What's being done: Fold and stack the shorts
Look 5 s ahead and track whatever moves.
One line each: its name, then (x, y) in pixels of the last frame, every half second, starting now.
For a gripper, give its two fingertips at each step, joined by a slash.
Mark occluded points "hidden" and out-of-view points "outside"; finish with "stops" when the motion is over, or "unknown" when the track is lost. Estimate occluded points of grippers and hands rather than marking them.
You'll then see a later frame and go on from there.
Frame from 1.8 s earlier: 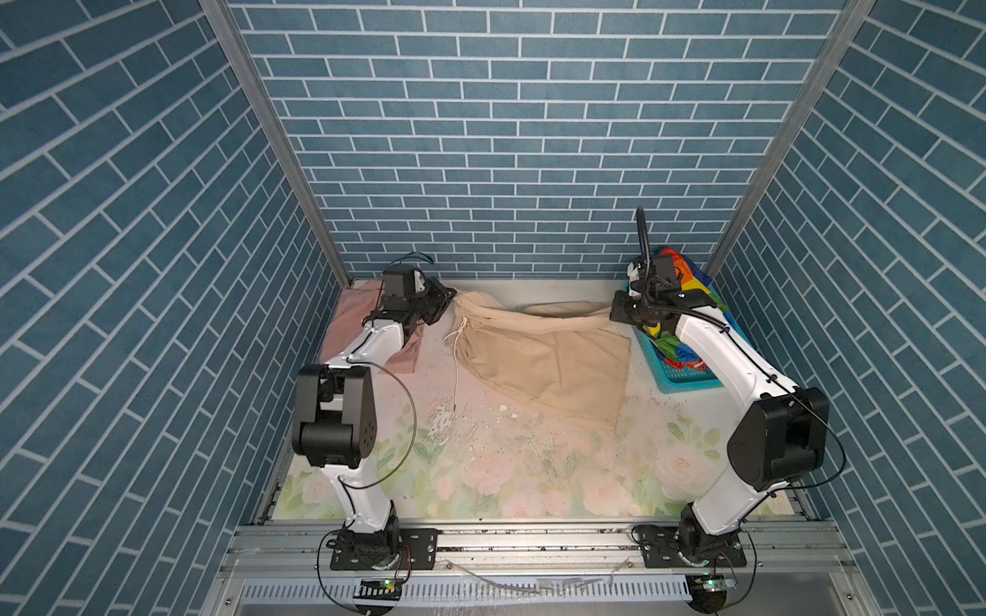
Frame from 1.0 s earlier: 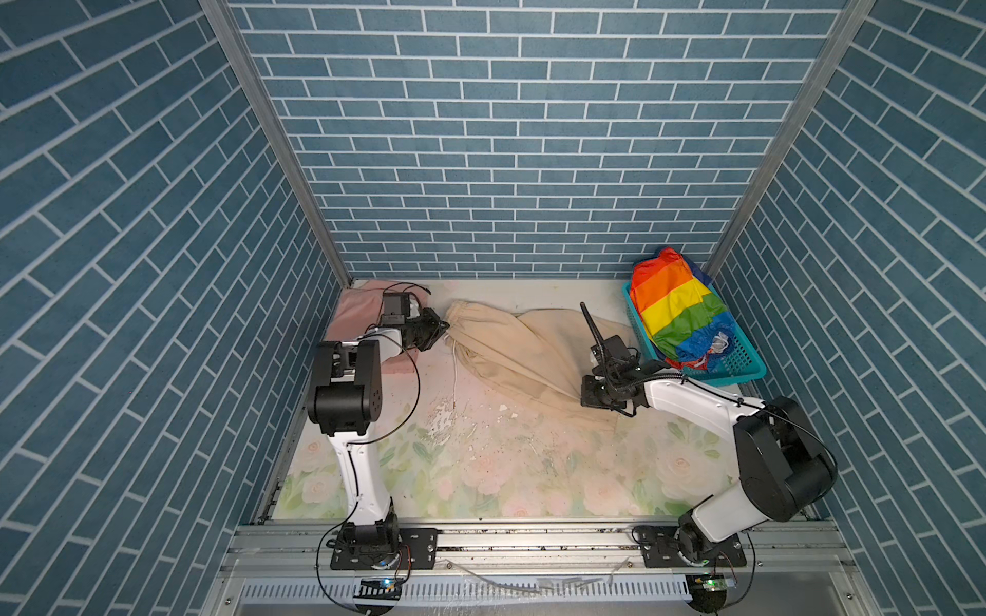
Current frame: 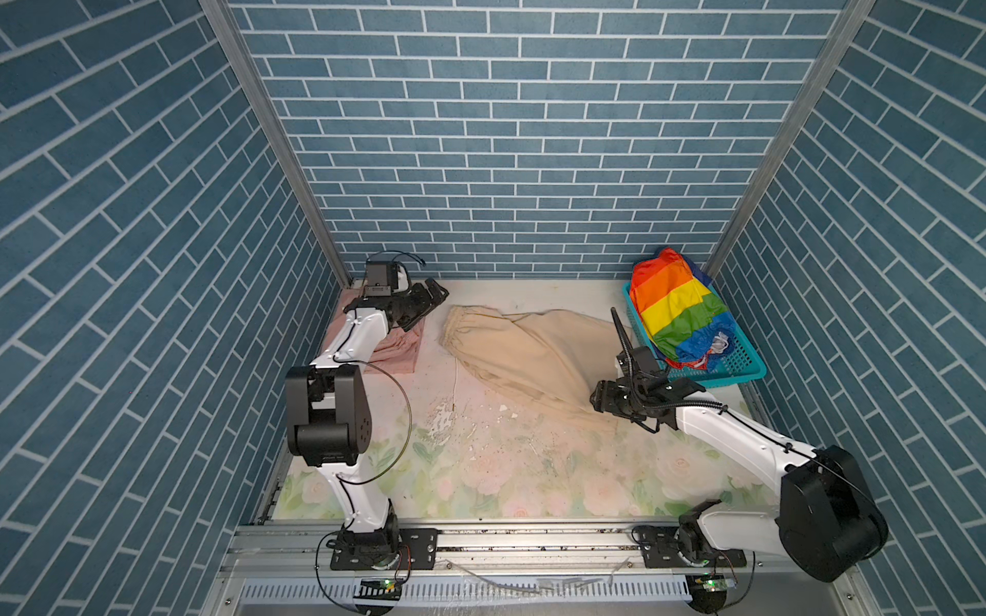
robot's left gripper: (425, 314)/(449, 293) (479, 347)/(503, 329) (465, 362)/(486, 341) (463, 355)/(484, 332) (444, 367)/(464, 342) (443, 367)/(463, 343) (441, 368)/(459, 343) (436, 369)/(455, 344) (429, 371)/(452, 348) (456, 383)/(481, 362) (456, 395)/(482, 373)
robot's right gripper: (592, 399)/(616, 406) (606, 412)/(627, 423) (607, 376)/(608, 377) (612, 364)/(626, 369) (610, 371)/(623, 376) (615, 369)/(616, 370) (622, 349)/(623, 350) (617, 401)/(618, 402) (604, 345)/(628, 352) (585, 319)/(605, 324) (591, 319)/(592, 320)

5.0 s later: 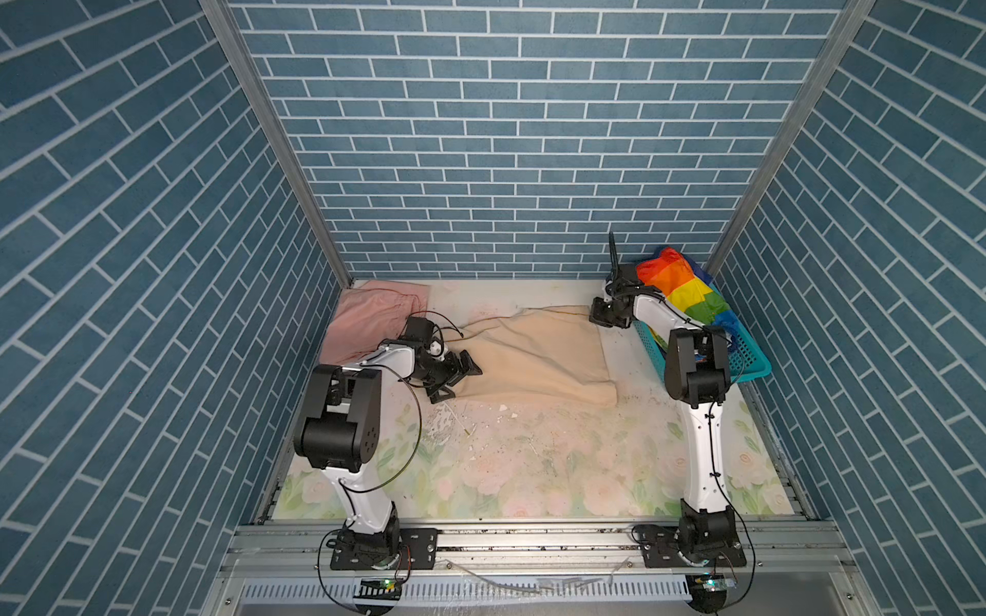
robot's left gripper: (456, 395)/(482, 373) (455, 395)/(480, 375) (451, 385)/(478, 365) (451, 365)/(477, 346) (459, 389)/(486, 371) (457, 383)/(487, 367) (422, 385)/(453, 368) (421, 384)/(449, 370) (436, 374)/(453, 369) (443, 372)/(446, 372) (448, 349)/(451, 349)
robot's right gripper: (591, 319)/(592, 320) (591, 294)/(592, 295) (578, 305)/(602, 315) (551, 351)/(578, 357) (568, 379)/(597, 387) (590, 386)/(621, 395) (592, 378)/(623, 385) (591, 386)/(622, 394) (590, 385)/(621, 392) (589, 382)/(620, 391) (546, 341)/(572, 354)

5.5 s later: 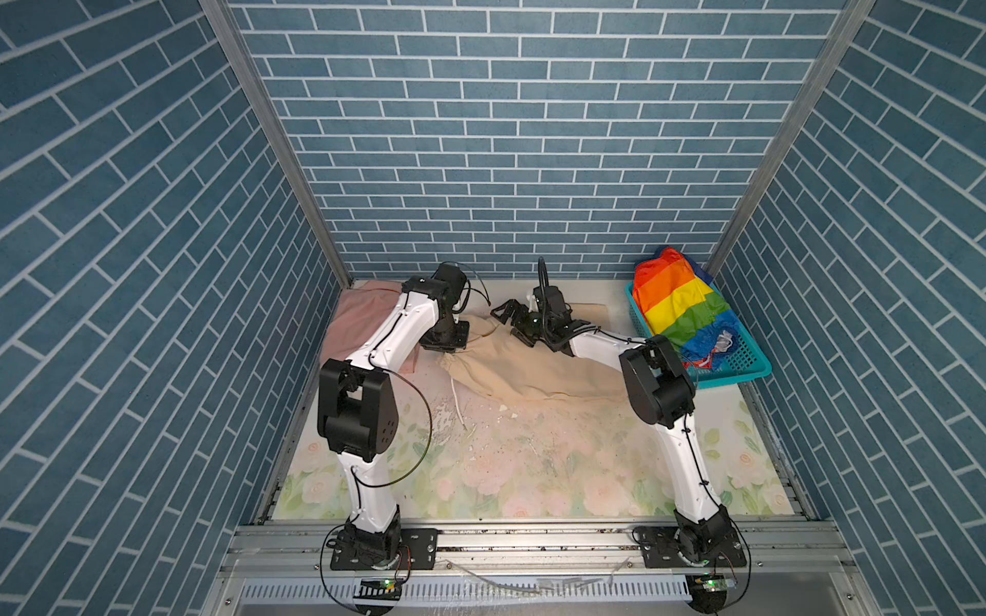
beige shorts: (538, 356) (537, 353) (537, 349) (538, 346) (539, 346) (536, 346) (530, 346) (518, 350) (531, 350) (540, 350) (544, 350)
robot's left gripper: (451, 351)/(453, 351) (453, 351)/(456, 351) (455, 335)/(458, 335) (463, 334)/(466, 335) (469, 327)/(471, 328) (460, 330)/(463, 331) (444, 334)/(446, 335) (449, 333)/(451, 333) (502, 323)/(505, 322) (530, 327)/(532, 326) (545, 338)/(563, 328)
robot's right gripper: (492, 311)/(511, 329) (494, 292)/(511, 310) (515, 319)/(534, 337) (507, 363)/(527, 381) (514, 368)/(534, 387) (584, 333)/(612, 347) (585, 369)/(610, 374) (551, 383)/(574, 385) (548, 379)/(571, 383) (567, 370)/(589, 377) (572, 375)/(594, 385)

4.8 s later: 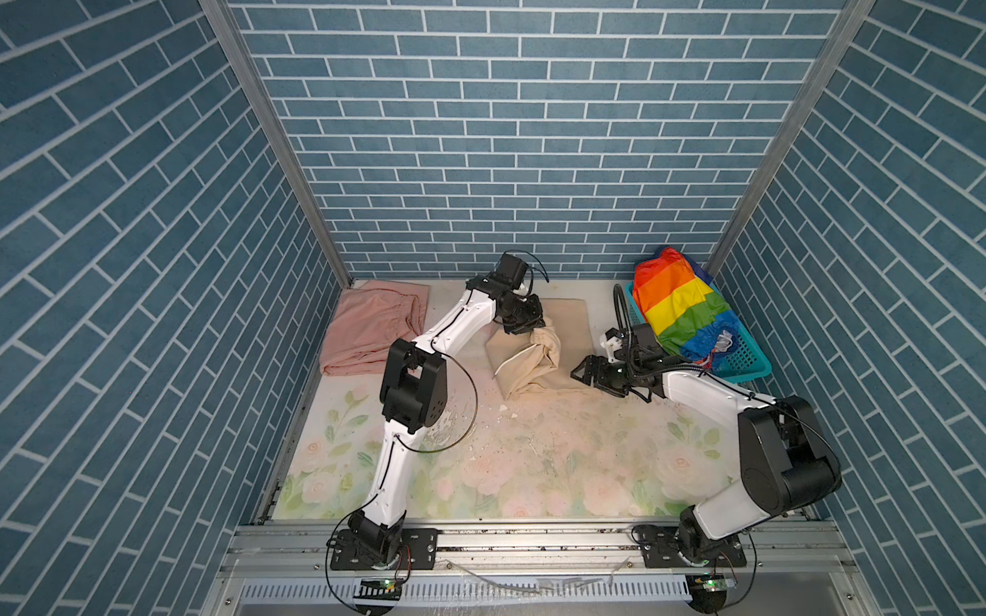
robot's left gripper: (540, 327)/(545, 325) (544, 308)/(573, 295) (500, 319)/(526, 303) (514, 311)/(537, 294) (493, 317)/(519, 305) (490, 316)/(514, 312) (502, 323)/(505, 323) (494, 324)/(495, 324) (480, 320)/(504, 304) (498, 350)/(519, 330) (490, 357)/(516, 342)
robot's right gripper: (572, 375)/(593, 384) (574, 362)/(599, 371) (559, 349)/(586, 350) (568, 351)/(578, 351) (580, 353)/(582, 353) (580, 352)/(581, 353) (580, 353)/(582, 353) (584, 352)/(586, 352) (576, 338)/(599, 342) (549, 322)/(575, 330) (558, 329)/(585, 337)

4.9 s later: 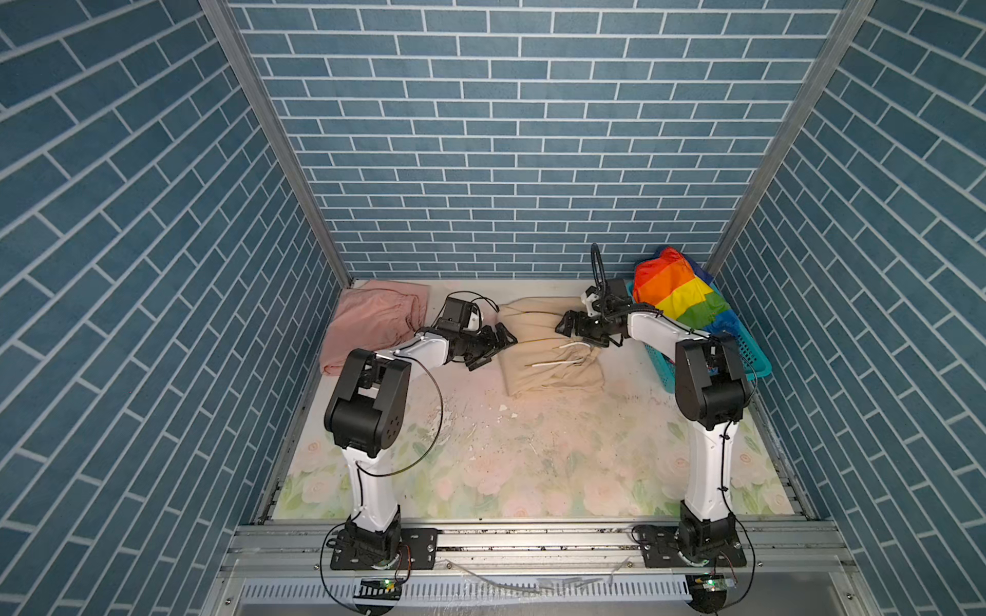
beige shorts: (549, 348) (549, 348) (549, 348) (537, 346) (479, 341) (432, 325) (405, 314) (392, 315) (384, 322) (374, 325) (373, 326)
robot's left gripper: (492, 358)/(517, 341) (490, 350)/(517, 339) (502, 350)/(517, 345) (500, 339)/(501, 339) (442, 322)/(443, 322) (401, 292)/(403, 293) (386, 279)/(387, 280) (365, 276)/(366, 277) (340, 303)/(342, 303) (313, 308)/(350, 312) (380, 264)/(420, 269)
robot's right gripper: (556, 330)/(582, 338) (569, 327)/(597, 334) (575, 335)/(604, 342) (577, 341)/(606, 348) (531, 353)/(560, 354) (504, 336)/(532, 337) (497, 338)/(524, 338) (496, 340)/(523, 342) (494, 342)/(521, 344) (493, 350)/(519, 353) (529, 323)/(559, 327)

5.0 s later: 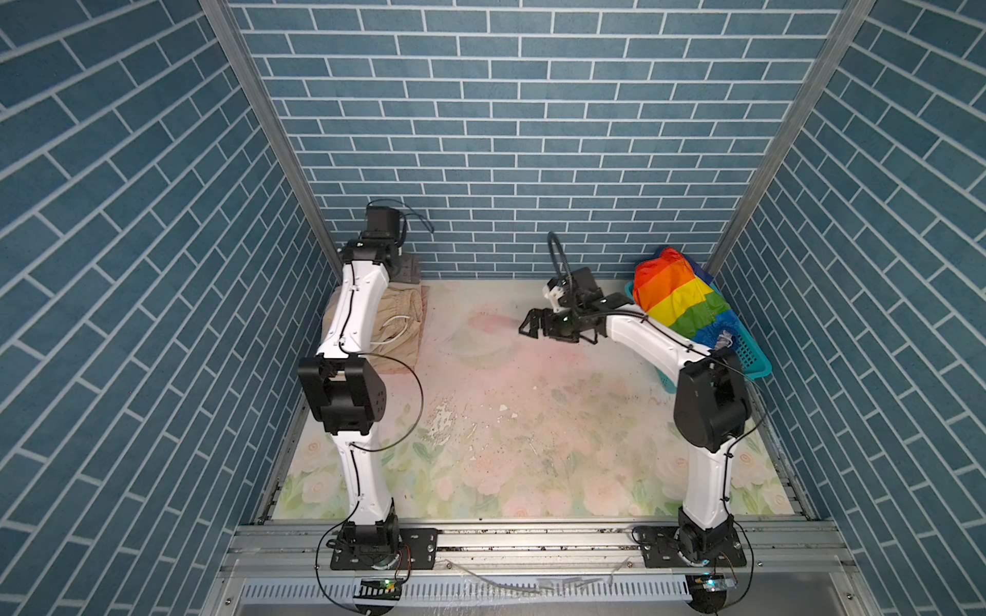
rainbow striped shorts: (681, 306) (681, 306) (681, 307) (682, 303) (659, 305) (585, 344) (575, 340) stops
robot's left gripper: (372, 268)/(412, 272) (515, 258)/(551, 283) (582, 304)/(605, 336) (576, 297)/(602, 327) (494, 275)/(535, 290) (439, 318)/(481, 320) (476, 342)/(516, 345) (491, 364)/(531, 368) (431, 368)/(469, 357) (456, 380)/(490, 369) (476, 373)/(507, 363)
robot's right gripper: (521, 330)/(550, 334) (662, 293)/(694, 312) (666, 334)/(692, 351) (683, 327)/(685, 328) (609, 228)/(611, 228) (542, 336)/(565, 343) (588, 368)/(621, 377) (573, 375)/(575, 375) (505, 356)/(528, 355) (610, 375)/(645, 386) (630, 373)/(659, 391)

